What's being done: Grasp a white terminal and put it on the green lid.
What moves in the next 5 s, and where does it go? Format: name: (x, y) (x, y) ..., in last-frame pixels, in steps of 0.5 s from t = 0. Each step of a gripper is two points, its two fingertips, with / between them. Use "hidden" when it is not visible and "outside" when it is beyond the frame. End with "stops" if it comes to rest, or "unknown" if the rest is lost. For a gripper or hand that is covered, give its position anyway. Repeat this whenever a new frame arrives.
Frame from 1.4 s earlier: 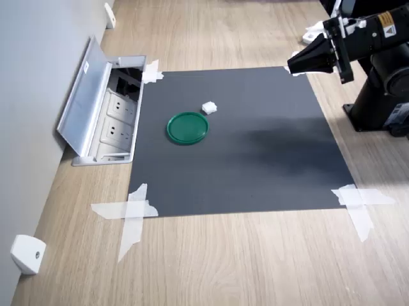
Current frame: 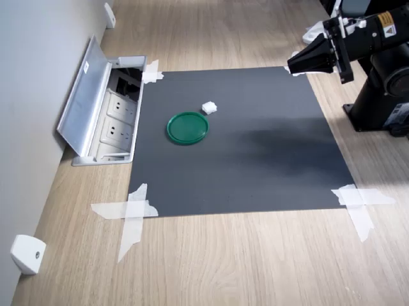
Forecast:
black robot gripper: (290, 70)/(288, 64) (290, 70)/(288, 64) (290, 64)/(288, 57) (288, 50)/(286, 44) (273, 47)/(270, 41) (246, 61)/(243, 56) (231, 78)/(219, 58) (226, 92)/(211, 74) (221, 106)/(204, 89) (217, 116)/(200, 101) (214, 116)/(204, 107)

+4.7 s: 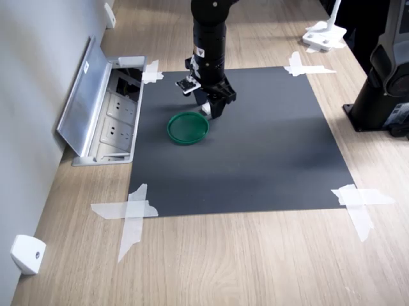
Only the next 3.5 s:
white terminal block: (210, 108) (209, 108) (203, 103) (191, 119) stops
black robot gripper: (216, 117)/(201, 104) (213, 115)/(205, 109) (206, 111)/(199, 103) (195, 126)/(186, 117) (195, 122)/(183, 108) (208, 81)/(202, 72) (269, 28)/(265, 18) (288, 45)/(286, 37)

